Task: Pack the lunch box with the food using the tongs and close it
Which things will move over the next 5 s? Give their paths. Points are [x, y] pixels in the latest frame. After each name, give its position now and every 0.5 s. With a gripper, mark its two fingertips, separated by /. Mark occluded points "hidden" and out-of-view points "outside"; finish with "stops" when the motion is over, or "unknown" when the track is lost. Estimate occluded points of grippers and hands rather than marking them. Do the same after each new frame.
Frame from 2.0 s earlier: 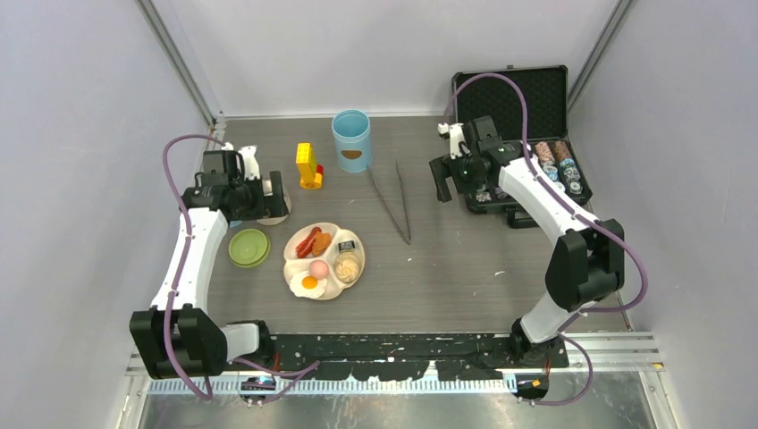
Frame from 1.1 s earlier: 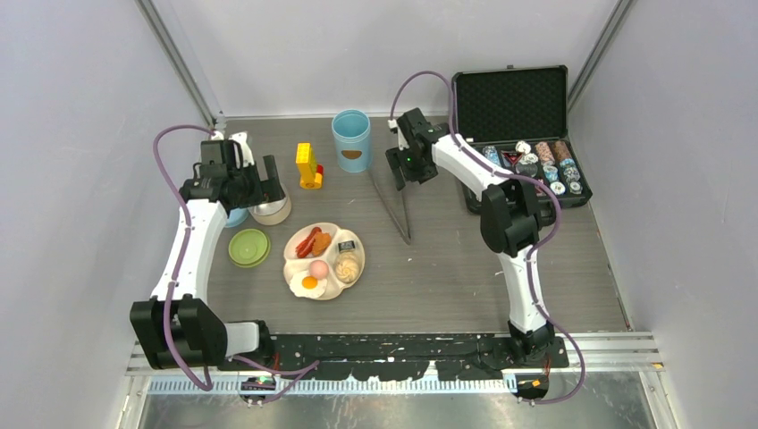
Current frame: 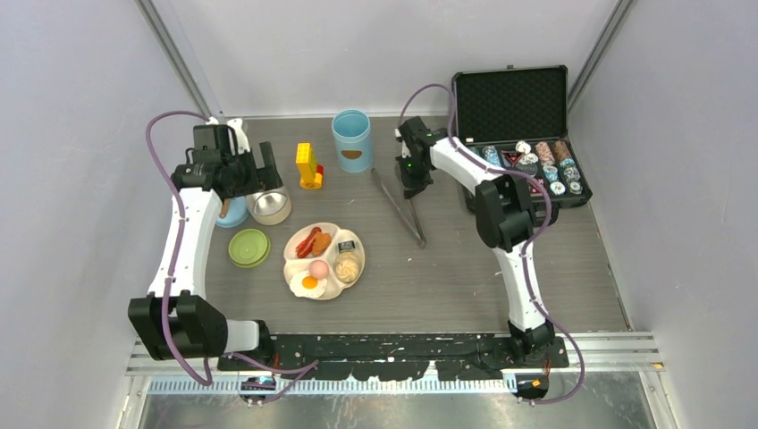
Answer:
metal tongs: [403, 204] [397, 113] [389, 70] [370, 92] [364, 104] [364, 111] [359, 115] [343, 124] [316, 149] [296, 208] [298, 226]
robot's left gripper: [246, 190]/[281, 182] [277, 147]/[304, 145] [342, 141]/[352, 137] [375, 151]/[377, 142] [376, 139]/[376, 130] [376, 135]/[376, 126] [374, 137]/[376, 129] [357, 134]/[358, 129] [317, 160]/[324, 162] [283, 220]/[290, 230] [278, 240]/[284, 256]
robot's right gripper: [408, 196]/[408, 196] [400, 110]/[400, 110] [383, 72]/[383, 72] [363, 94]/[363, 94] [356, 107]/[356, 107] [358, 110]/[358, 110] [359, 113]/[359, 115] [380, 100]/[384, 115] [410, 135]/[424, 143] [448, 188]/[466, 191] [450, 201]/[466, 205]

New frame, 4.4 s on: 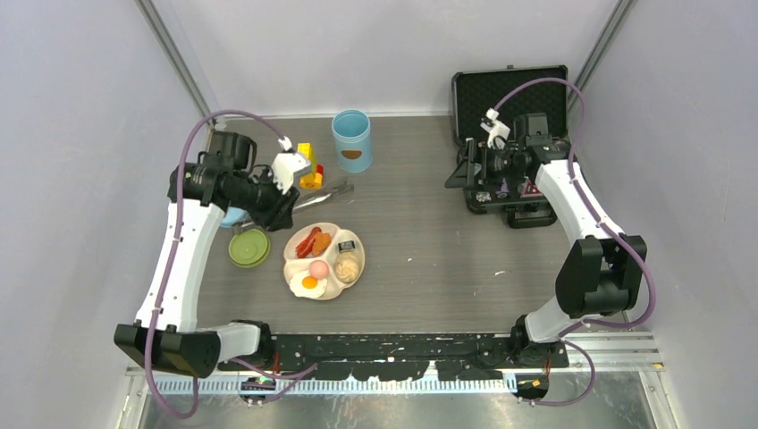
metal tongs: [296, 206] [298, 224] [300, 242] [302, 260] [302, 260] [302, 260] [296, 255] [263, 218] [234, 205] stops
beige steamed bun: [347, 270] [347, 270] [347, 270] [347, 270] [347, 270] [347, 269] [343, 258] [309, 214] [271, 196] [270, 197] [273, 202]
robot's left gripper: [286, 215]/[293, 224] [277, 237]/[283, 253] [283, 254]/[286, 272] [287, 252]/[289, 270] [289, 256]/[289, 268] [286, 260]/[287, 263] [281, 254]/[281, 258] [250, 228]/[252, 231] [215, 220]/[217, 222] [220, 220]/[223, 222] [225, 220]/[229, 224]
robot's right gripper: [446, 185]/[463, 188] [450, 200]/[467, 204] [456, 202]/[472, 208] stops

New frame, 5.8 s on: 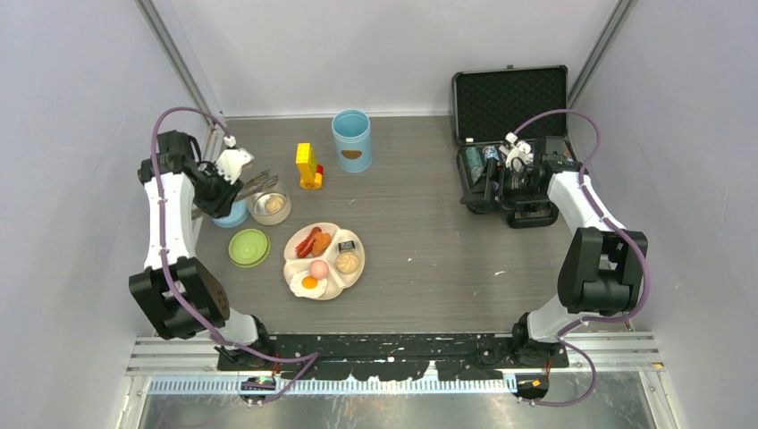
metal tongs: [237, 197] [270, 224] [303, 257] [306, 256] [309, 257] [309, 257] [306, 257] [284, 237] [243, 213] [227, 208] [229, 212]
beige steamed bun: [347, 262] [347, 262] [347, 262] [347, 262] [347, 262] [347, 262] [346, 261] [328, 232] [281, 199] [257, 193] [257, 198]
robot's left gripper: [221, 205]/[230, 213] [266, 224]/[272, 240] [288, 253]/[289, 270] [289, 246]/[290, 263] [292, 250]/[292, 266] [294, 249]/[294, 260] [288, 253]/[289, 261] [283, 252]/[284, 260] [227, 224]/[232, 228] [216, 222]/[222, 224] [216, 226]/[222, 228]

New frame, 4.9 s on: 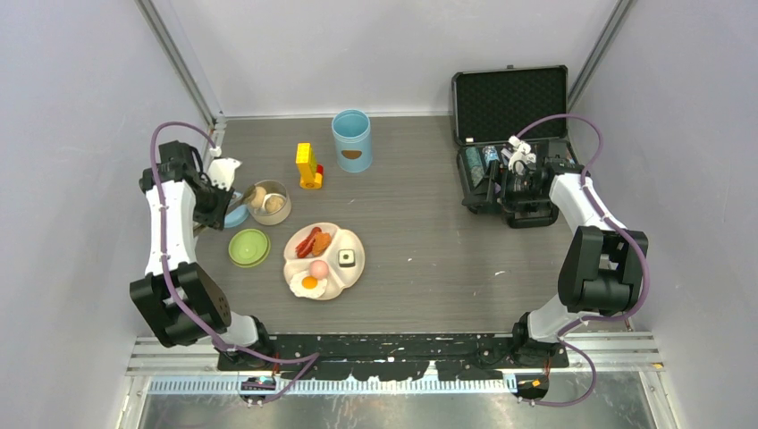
metal tongs: [229, 211] [229, 213] [234, 211] [254, 210] [300, 245] [323, 247] [338, 248] stops
robot's left gripper: [216, 225]/[222, 227] [214, 227]/[223, 231] [213, 223]/[225, 229] [243, 215]/[255, 229] [278, 238]/[279, 256] [298, 224]/[294, 241] [316, 222]/[309, 237] [321, 223]/[313, 239] stops

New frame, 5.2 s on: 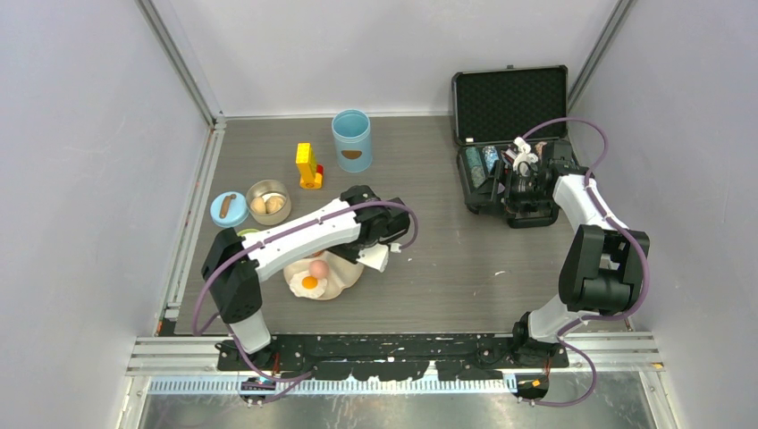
metal tongs: [343, 248] [308, 227] [269, 204] [258, 190] [258, 186] [258, 185] [252, 183] [267, 223] [278, 261] stops
robot's left gripper: [319, 228]/[314, 238] [314, 221]/[311, 230] [250, 208]/[252, 218] [224, 189]/[226, 198] [228, 180]/[229, 188] [223, 177]/[225, 191] [222, 172]/[225, 187] [244, 215]/[248, 233] [260, 253]/[261, 272] [258, 250]/[260, 269] [263, 250]/[263, 265]

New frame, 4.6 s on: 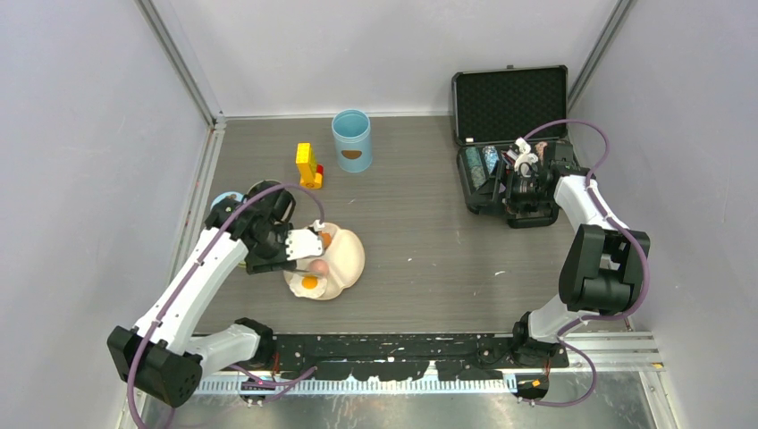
metal tongs: [280, 262] [282, 257] [282, 255] [301, 190] [309, 146] [314, 132] [307, 134] [275, 178] [280, 242] stops
pinkish-brown egg: [319, 268] [321, 261] [326, 256] [355, 176] [351, 128] [349, 129] hidden hidden hidden hidden hidden
robot's left gripper: [260, 250]/[261, 268] [262, 250]/[263, 264] [266, 249]/[267, 262] [293, 190]/[299, 201] [303, 140]/[312, 148] [303, 139]/[314, 147] [298, 137]/[312, 147] [263, 191]/[277, 204] [255, 249]/[268, 263] [256, 248]/[268, 262] [265, 247]/[275, 261]
robot's right gripper: [467, 202]/[479, 212] [467, 202]/[479, 212] [467, 202]/[479, 212] [467, 202]/[479, 212] [468, 202]/[482, 212] [476, 202]/[495, 208] [479, 205]/[500, 209] [465, 214]/[487, 214] [456, 223]/[479, 219] stops

